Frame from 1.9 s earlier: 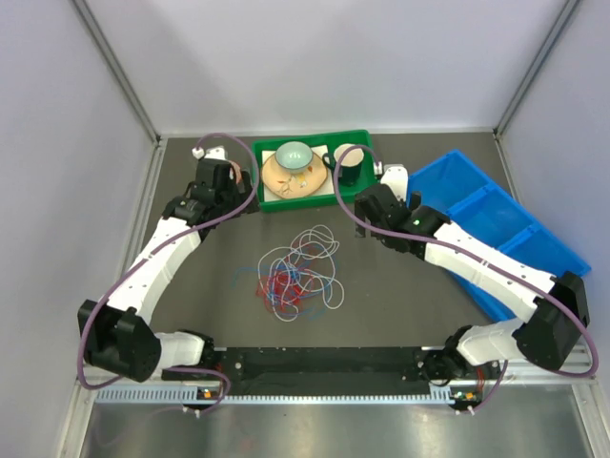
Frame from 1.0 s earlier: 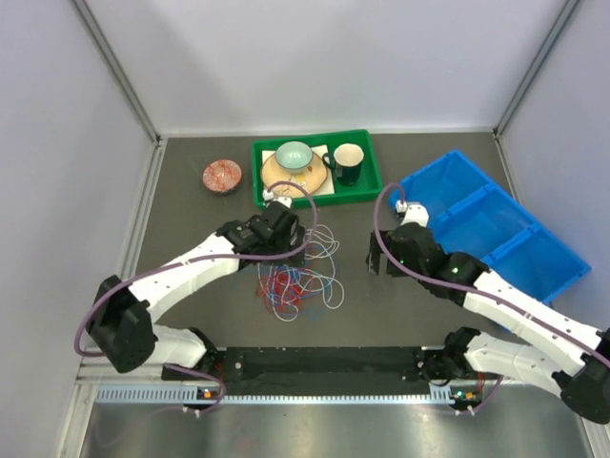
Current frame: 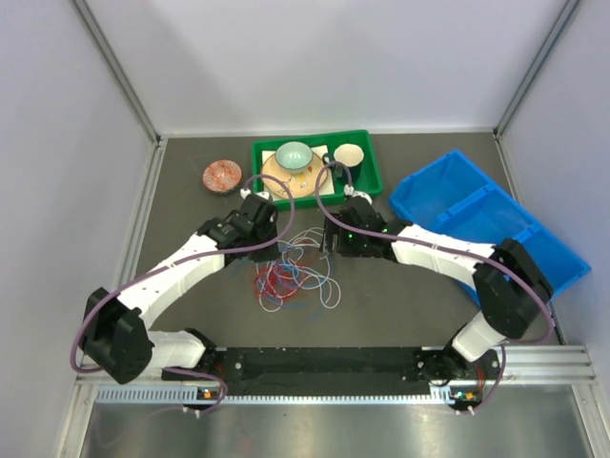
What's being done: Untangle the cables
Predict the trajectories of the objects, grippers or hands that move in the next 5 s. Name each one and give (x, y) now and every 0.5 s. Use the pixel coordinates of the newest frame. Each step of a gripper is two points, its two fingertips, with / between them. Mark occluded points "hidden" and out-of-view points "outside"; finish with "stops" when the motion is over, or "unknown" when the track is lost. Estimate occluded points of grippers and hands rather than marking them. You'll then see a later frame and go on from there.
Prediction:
long white cable: (305, 267) (304, 267) (308, 248) (327, 218) (329, 224) (335, 225) (340, 228) (347, 236) (361, 226) (389, 223) (372, 250)
short white cable: (294, 275) (294, 275) (293, 271) (296, 261) (298, 261) (298, 261) (299, 261) (300, 260) (303, 257) (310, 259) (312, 261)
red cable: (280, 280) (280, 280) (280, 277) (281, 274) (282, 274) (282, 274) (283, 273) (284, 272) (285, 272) (293, 272) (294, 272)
blue cable: (288, 274) (288, 274) (290, 270) (296, 265) (298, 266) (299, 265) (296, 261) (291, 254) (282, 250) (284, 255) (300, 268)
robot's left gripper: (278, 256)/(278, 256) (279, 256)/(279, 256) (269, 246)/(269, 246) (256, 245)/(285, 238) (299, 238)/(321, 238) (308, 241)/(327, 238) (319, 238)/(319, 238) (254, 184)/(254, 184) (188, 175)/(188, 175) (197, 206)/(197, 206) (225, 224)/(248, 208)
robot's right gripper: (321, 249)/(345, 250) (312, 247)/(326, 247) (329, 203)/(329, 203) (355, 158)/(355, 158) (363, 174)/(363, 174) (374, 171)/(374, 171) (381, 172)/(381, 172) (407, 192)/(407, 192) (424, 204)/(424, 204) (435, 176)/(435, 176) (418, 208)/(418, 208)

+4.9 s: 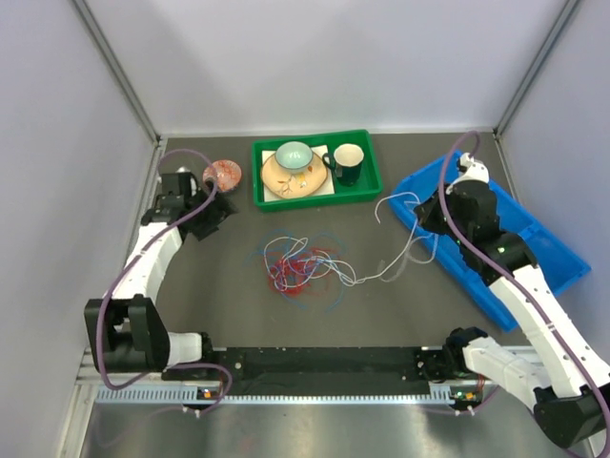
long white cable: (373, 250) (370, 247) (372, 246) (374, 246) (373, 245) (376, 238) (383, 218) (398, 198) (386, 220) (369, 242) (367, 247)
short white cable: (312, 261) (312, 261) (312, 261) (313, 264) (313, 262) (313, 260) (318, 258) (331, 252) (340, 249) stops
red cable: (294, 272) (294, 272) (294, 272) (294, 272) (294, 270) (295, 269) (297, 270) (308, 269) (319, 267) stops
blue cable: (300, 268) (300, 268) (300, 268) (300, 270) (300, 267) (300, 265) (299, 266) (307, 266) (313, 264) stops
robot's left gripper: (218, 227)/(238, 210) (282, 226)/(308, 228) (315, 241)/(336, 248) (329, 253)/(335, 255) (324, 234)/(324, 234) (300, 217)/(300, 217) (295, 239)/(295, 239) (288, 245)/(288, 245) (283, 244)/(286, 244) (292, 234)/(320, 238) (301, 242)/(330, 249)
robot's right gripper: (418, 208)/(418, 208) (418, 208)/(418, 208) (419, 207)/(419, 207) (420, 207)/(420, 207) (420, 207)/(420, 207) (421, 206)/(421, 206) (439, 154)/(439, 154) (465, 124)/(465, 124) (439, 155)/(439, 155) (412, 205)/(412, 205) (410, 214)/(410, 214)

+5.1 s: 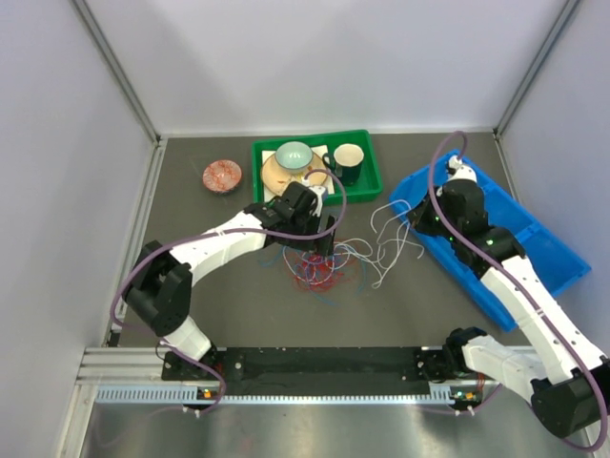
long white cable: (367, 247) (365, 249) (359, 255) (353, 260) (348, 262) (350, 257) (360, 234) (374, 216) (404, 177) (424, 155) (413, 180)
short white cable: (342, 252) (342, 252) (342, 253) (342, 253) (342, 253) (343, 251) (350, 243) (350, 237) (350, 231) stops
red cable: (319, 266) (319, 267) (319, 266) (319, 265) (318, 265) (318, 265) (314, 261) (298, 258) (296, 255) (293, 249) (277, 242)
blue cable: (314, 264) (313, 264) (313, 264) (312, 264) (312, 264) (312, 264) (309, 261) (302, 255) (300, 250) (297, 245) (276, 238)
robot's left gripper: (304, 246)/(332, 253) (315, 253)/(329, 257) (322, 253)/(322, 253) (319, 249)/(319, 249) (321, 249)/(321, 249) (321, 251)/(321, 251) (301, 249)/(301, 249) (281, 248)/(281, 248) (274, 250)/(274, 250) (268, 252)/(268, 252) (240, 246)/(240, 246)
robot's right gripper: (409, 214)/(409, 214) (405, 218)/(405, 218) (389, 228)/(389, 228) (379, 240)/(379, 240) (358, 253)/(377, 255) (365, 257)/(365, 257) (389, 200)/(389, 200) (424, 173)/(424, 173) (489, 116)/(489, 116) (524, 72)/(524, 72) (510, 111)/(510, 111)

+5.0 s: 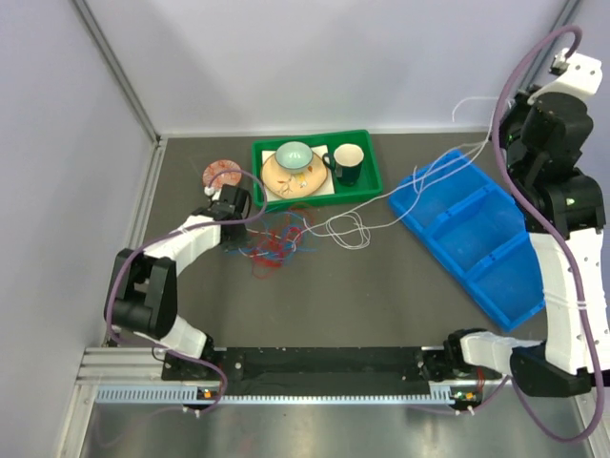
long white cable: (413, 180) (425, 190) (432, 199) (435, 211) (436, 211) (434, 212) (434, 212) (435, 210) (451, 187) (466, 165) (462, 178)
red cable: (276, 241) (272, 239) (270, 239) (277, 245) (284, 249) (282, 251) (282, 251) (282, 250) (283, 244) (284, 238) (294, 242)
blue cable: (275, 238) (270, 237) (263, 240) (266, 251) (271, 256) (267, 260) (267, 260) (267, 259) (268, 250) (269, 241) (275, 246)
robot's left gripper: (240, 246)/(240, 246) (230, 245)/(230, 245) (222, 250)/(222, 250) (247, 245)/(249, 245) (243, 222)/(276, 218) (285, 232)/(313, 231) (301, 228)/(301, 228) (294, 230)/(310, 229) (282, 220)/(282, 220) (232, 228)/(232, 228) (228, 235)/(228, 235)
robot's right gripper: (510, 112)/(510, 112) (542, 143)/(542, 143) (547, 155)/(547, 155) (524, 153)/(524, 153) (517, 153)/(517, 153) (511, 157)/(511, 157) (510, 157)/(510, 157) (509, 158)/(509, 158) (510, 156)/(510, 156) (565, 108)/(565, 108) (583, 71)/(583, 71)

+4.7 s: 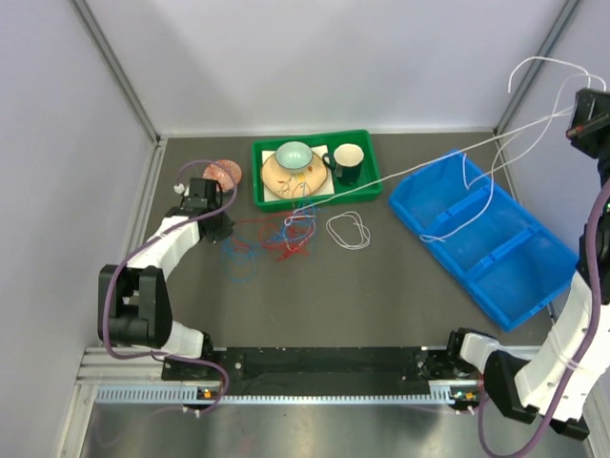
long white cable: (473, 156) (455, 194) (451, 209) (451, 201) (450, 192) (456, 171) (441, 198) (436, 210) (432, 220) (428, 216) (430, 196)
red cable: (284, 236) (300, 247) (309, 257) (291, 254) (255, 247) (239, 253) (244, 256) (246, 258) (247, 260) (247, 260) (263, 257)
blue cable: (270, 238) (279, 252) (282, 259) (270, 255) (237, 252) (224, 259) (226, 264) (231, 265) (235, 266) (236, 265) (245, 265)
robot's left gripper: (229, 233)/(229, 233) (236, 234)/(243, 230) (284, 220)/(314, 220) (333, 250)/(339, 251) (240, 226)/(240, 226) (225, 240)/(225, 240) (237, 243)/(237, 243) (251, 208)/(284, 208) (291, 216)/(317, 234) (301, 218)/(301, 218) (298, 143)/(298, 143)
robot's right gripper: (584, 88)/(584, 88) (566, 91)/(566, 91) (538, 134)/(538, 134) (528, 146)/(528, 146) (550, 143)/(550, 143) (606, 88)/(606, 88) (558, 109)/(558, 109) (516, 168)/(516, 168) stops

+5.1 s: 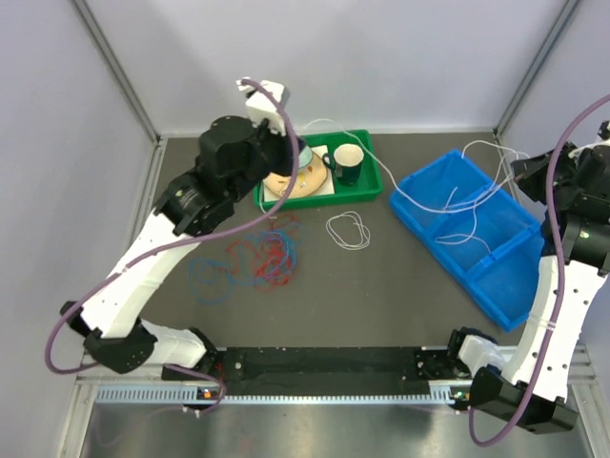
long white cable: (432, 190) (436, 201) (431, 226) (408, 247) (389, 243) (381, 242) (380, 242) (380, 242) (383, 242) (400, 236) (398, 241)
short white cable: (348, 230) (348, 230) (348, 230) (348, 230) (348, 230) (348, 230) (348, 230) (350, 229) (364, 215) (412, 182) (412, 217)
robot's left gripper: (306, 142)/(306, 142) (362, 173)/(362, 173) (389, 209)/(391, 209) (323, 192)/(349, 193) (260, 195)/(286, 188) (251, 199)/(278, 191) stops
robot's right gripper: (515, 163)/(515, 163) (506, 162)/(506, 162) (463, 205)/(463, 205) (423, 226)/(423, 226) (372, 208)/(385, 209) (357, 216)/(386, 215) (353, 227)/(380, 223) (364, 224)/(364, 223) (378, 211)/(378, 211) (432, 171)/(432, 171) (422, 208)/(422, 208)

